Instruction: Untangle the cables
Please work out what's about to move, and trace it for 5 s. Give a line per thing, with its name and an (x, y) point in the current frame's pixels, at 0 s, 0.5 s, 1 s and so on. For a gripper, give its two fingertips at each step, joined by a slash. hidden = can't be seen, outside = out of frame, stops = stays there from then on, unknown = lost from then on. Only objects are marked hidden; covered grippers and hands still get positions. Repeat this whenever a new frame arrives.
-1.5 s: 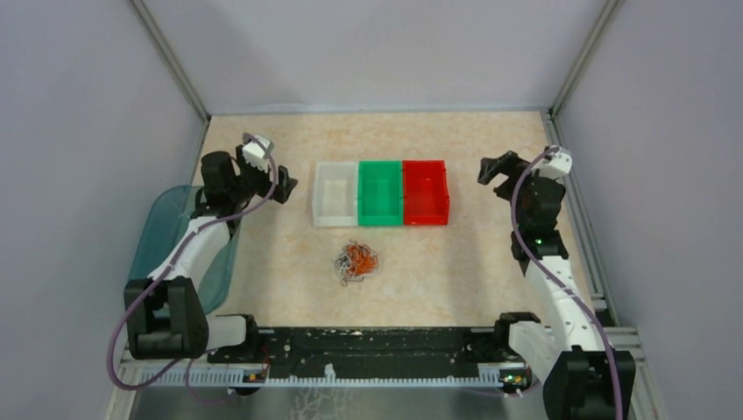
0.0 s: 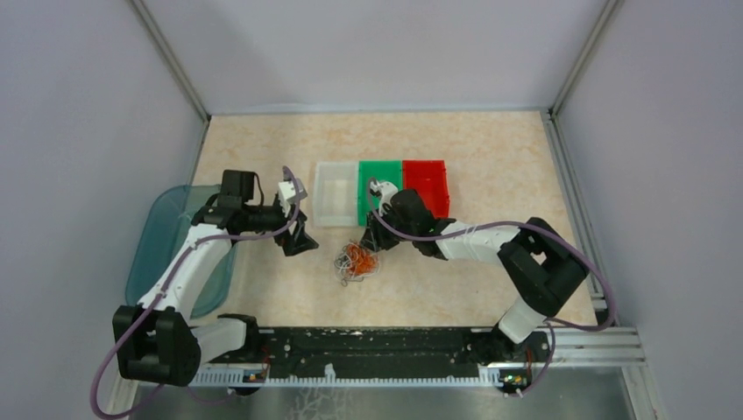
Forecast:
orange cable: (359, 261) (356, 263) (356, 262) (356, 262) (354, 262) (353, 261) (353, 261) (353, 261) (356, 258) (353, 251) (350, 248)
robot's left gripper: (308, 219)/(319, 245) (313, 227)/(322, 253) (318, 230)/(326, 257) (321, 234)/(328, 261) (320, 233)/(327, 261) (321, 234)/(328, 261) (322, 236)/(329, 263) (340, 252)/(344, 276) (338, 240)/(341, 268) (336, 222)/(340, 248) (348, 229)/(349, 247)
robot's right gripper: (360, 244)/(368, 239) (353, 246)/(353, 246) (359, 244)/(368, 239) (386, 261)/(394, 258) (370, 251)/(383, 246) (377, 246)/(377, 245) (367, 257)/(382, 248) (361, 264)/(362, 263) (360, 241)/(360, 241) (351, 217)/(352, 217) (344, 207)/(344, 207)

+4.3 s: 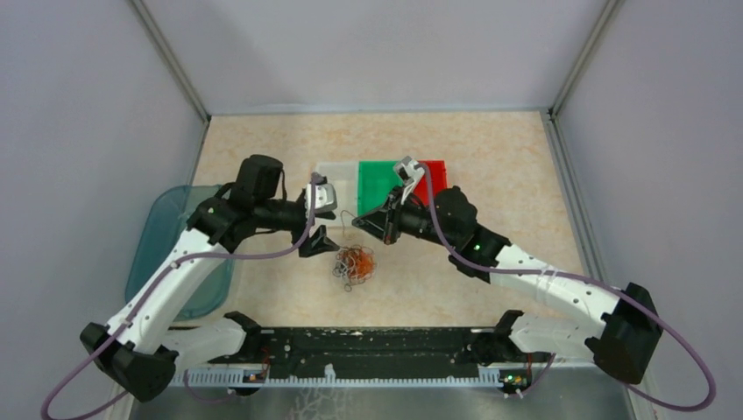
tangled cable bundle: (353, 266) (353, 266) (347, 268) (347, 268) (346, 268) (344, 269) (340, 271) (352, 269) (358, 271) (352, 276) (346, 282)
orange cable: (353, 252) (352, 249) (348, 247) (347, 246) (348, 238) (348, 223) (344, 212) (342, 192) (331, 169) (313, 145) (294, 122)
white cable: (349, 268) (349, 268) (346, 270) (346, 270) (346, 270) (344, 271) (341, 274) (355, 272) (360, 274) (353, 278) (347, 283)
robot's left gripper: (336, 219)/(340, 248) (343, 232)/(345, 251) (352, 233)/(352, 239) (354, 228)/(354, 241) (354, 233)/(354, 233) (348, 208)/(348, 208) (346, 188)/(346, 188) (342, 158)/(342, 158) (330, 127)/(330, 127) (278, 48)/(278, 48) outside
robot's right gripper: (353, 221)/(353, 220) (347, 213)/(347, 213) (342, 206)/(342, 205) (339, 205)/(339, 204) (337, 204)/(340, 198) (350, 235)/(362, 212) (335, 240)/(343, 220) (321, 231)/(325, 223) (326, 235)/(330, 229) (339, 252)/(344, 246) (350, 263)/(359, 256)

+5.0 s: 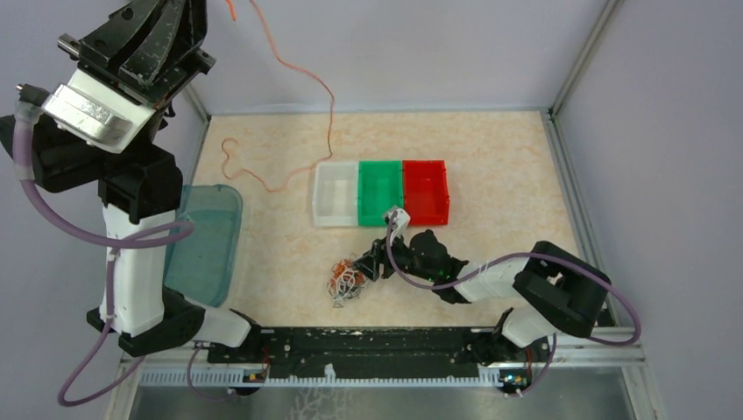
orange cable: (293, 119) (292, 114) (305, 115) (313, 121) (329, 126) (333, 123) (338, 117) (338, 151) (338, 175) (338, 183) (338, 191)
robot's left gripper: outside outside (290, 26)/(290, 26) (310, 56)/(310, 56) (315, 58)/(315, 58) (323, 65)/(323, 65) (322, 53)/(322, 53) (326, 123)/(326, 123) (308, 143)/(308, 143) (301, 150)/(301, 150) (331, 163)/(331, 163)
robot's right gripper: (351, 263)/(362, 255) (348, 224)/(366, 204) (337, 209)/(355, 194) (358, 223)/(374, 211) (370, 225)/(387, 214) (376, 224)/(392, 213) (377, 226)/(393, 216) stops

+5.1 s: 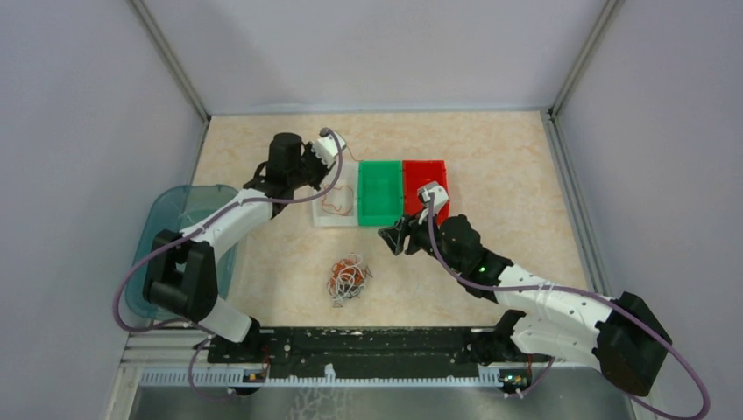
tangled cable bundle: (348, 281) (348, 281) (348, 281) (348, 281) (348, 281) (348, 281) (348, 281) (348, 281) (362, 275) (370, 269) (362, 264)
white cable: (349, 280) (349, 280) (349, 280) (349, 280) (349, 280) (349, 280) (349, 280) (349, 280) (361, 271) (371, 259) (368, 242)
robot's left gripper: (332, 167)/(332, 167) (331, 178)/(331, 178) (322, 182)/(322, 182) (327, 175)/(334, 186) (331, 160)/(341, 180) (338, 181)/(344, 202) (348, 243)/(347, 258) (356, 258)/(355, 261) (362, 236)/(362, 236) (362, 227)/(362, 227) (368, 199)/(368, 199)
robot's right gripper: (380, 229)/(395, 222) (381, 231)/(396, 224) (380, 233)/(395, 226) (381, 232)/(397, 225) (382, 231)/(398, 224) (379, 240)/(394, 233) (379, 252)/(393, 245) (384, 249)/(397, 242) (380, 250)/(396, 241) (367, 244)/(382, 232) (356, 245)/(366, 235)

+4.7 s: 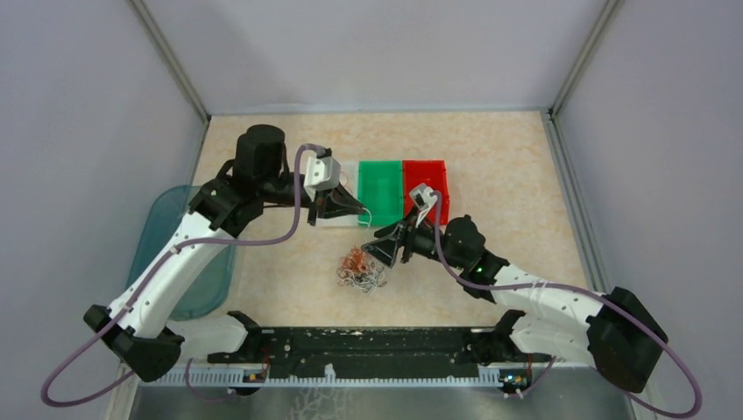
tangled cable bundle: (362, 270) (363, 263) (366, 275) (369, 267) (375, 259) (371, 285) (370, 289) (370, 288) (367, 289) (345, 300) (323, 310)
white cable: (367, 254) (368, 234) (363, 218) (340, 177) (326, 157) (335, 193) (337, 197) (338, 195) (335, 194) (310, 184) (286, 174)
robot's left gripper: (366, 212)/(366, 212) (370, 192)/(370, 192) (360, 151)/(360, 151) (309, 81)/(309, 81) (260, 32)/(260, 32) (297, 96)/(297, 96) (299, 96)/(299, 96) (301, 92)/(301, 92) (301, 88)/(301, 88) (298, 81)/(298, 81) (259, 39)/(259, 39)
robot's right gripper: (362, 245)/(374, 233) (347, 244)/(356, 235) (352, 259)/(362, 251) (360, 265)/(372, 256) (365, 267)/(380, 256) (370, 259)/(386, 246) (365, 265)/(380, 252) (372, 262)/(386, 248) (368, 273)/(382, 259) (351, 265)/(366, 253) (348, 265)/(362, 257)

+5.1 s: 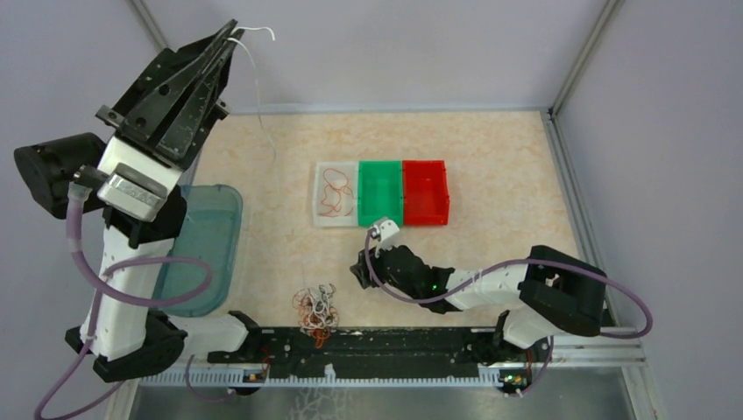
tangled cable bundle: (317, 313) (339, 283) (355, 256) (344, 250) (319, 264) (338, 281) (363, 292) (356, 269) stops
white cable: (279, 172) (309, 163) (331, 155) (319, 150) (305, 156) (321, 166) (339, 173) (337, 164) (339, 196) (363, 241) (365, 258)
robot's left gripper: (237, 26)/(237, 26) (287, 44)/(287, 44) (303, 40)/(303, 40) (287, 34)/(287, 34) (291, 32)/(291, 32) (304, 39)/(304, 39) (310, 44)/(310, 44) (314, 46)/(314, 46) (313, 102)/(313, 102) (338, 133)/(338, 133) (330, 120)/(330, 120)
robot's right gripper: (351, 267)/(365, 259) (356, 264)/(372, 249) (355, 266)/(368, 255) (347, 243)/(362, 235) (324, 242)/(341, 230) (336, 267)/(350, 255) (372, 260)/(391, 242) (333, 250)/(350, 232) (347, 232)/(354, 224) (348, 238)/(360, 224) (374, 228)/(391, 215)

